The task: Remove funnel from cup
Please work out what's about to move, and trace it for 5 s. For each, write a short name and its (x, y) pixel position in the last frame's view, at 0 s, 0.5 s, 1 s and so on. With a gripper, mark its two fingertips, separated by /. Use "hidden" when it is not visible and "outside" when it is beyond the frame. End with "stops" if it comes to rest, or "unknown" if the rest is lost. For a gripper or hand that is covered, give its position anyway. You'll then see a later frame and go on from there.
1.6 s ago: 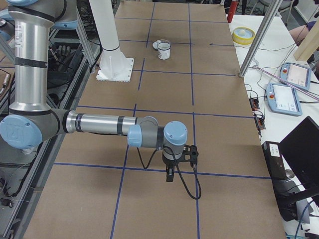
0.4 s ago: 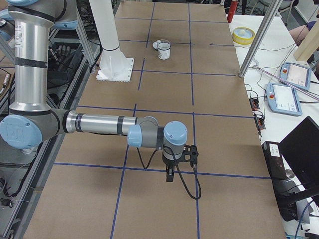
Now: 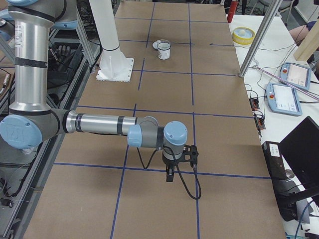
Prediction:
robot's left gripper: outside outside/(184, 1) (177, 10)/(181, 13) (170, 28)/(175, 31) (163, 40)/(169, 46) (162, 46)/(167, 51) (163, 48)/(166, 52) (165, 48)/(167, 51) stops

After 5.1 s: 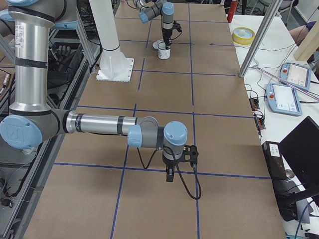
clear glass funnel: (164, 45) (165, 42) (170, 34) (184, 33) (195, 39) (204, 45) (203, 47) (203, 50) stops
robot's left gripper: (166, 50)/(166, 50) (167, 46)/(167, 46) (176, 34)/(176, 34) (188, 32)/(189, 32) (202, 39)/(202, 39) (206, 42)/(207, 41) (206, 44)/(206, 44) (204, 47)/(205, 46) (200, 47)/(206, 44) (193, 46)/(199, 45) (180, 34)/(184, 37)

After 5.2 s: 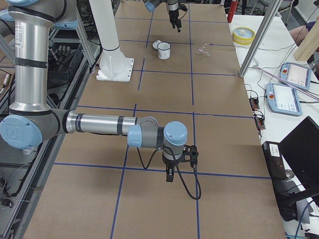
robot's left gripper: (173, 31)/(178, 34) (158, 36)/(163, 40) (155, 40)/(160, 44) (157, 42)/(161, 46) (157, 43)/(161, 46) (156, 43)/(160, 46) (156, 44)/(159, 46) (156, 43)/(158, 44) (156, 38)/(158, 39) (157, 34)/(159, 35) (158, 38)/(161, 40)

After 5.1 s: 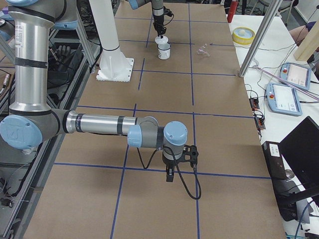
robot's left gripper: (158, 38)/(161, 40) (160, 41)/(162, 43) (160, 42)/(162, 43) (160, 42)/(163, 44) (160, 42)/(163, 44) (161, 43)/(163, 44) (161, 43)/(163, 45) (161, 43)/(163, 45) (160, 42)/(164, 45) (163, 37)/(168, 42) (175, 22)/(178, 28)

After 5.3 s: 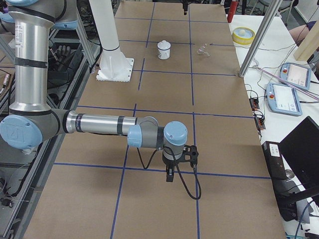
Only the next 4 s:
robot's left gripper: (183, 10)/(184, 16) outside outside outside outside stops

